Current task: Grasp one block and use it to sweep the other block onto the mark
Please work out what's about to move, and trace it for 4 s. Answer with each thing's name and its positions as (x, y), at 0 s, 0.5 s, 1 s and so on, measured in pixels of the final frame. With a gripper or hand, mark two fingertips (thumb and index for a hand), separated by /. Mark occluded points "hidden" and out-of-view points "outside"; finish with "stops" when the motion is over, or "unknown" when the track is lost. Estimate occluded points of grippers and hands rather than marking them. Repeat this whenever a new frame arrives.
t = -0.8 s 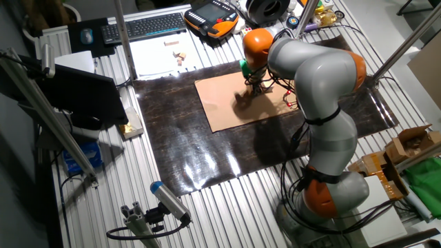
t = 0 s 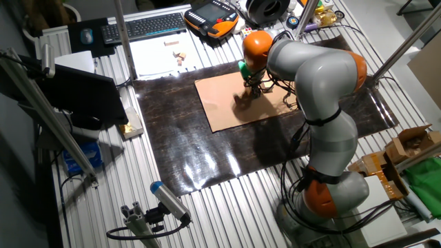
human hand: outside outside outside outside outside (141, 12)/(145, 12) (142, 14)/(147, 15) (146, 16)/(152, 17) (150, 16)/(156, 18)
gripper: (248, 83)/(252, 95) (247, 79)/(253, 93) (245, 75)/(252, 89) (243, 79)/(248, 86) (247, 82)/(248, 83) (248, 84)/(248, 84) stops

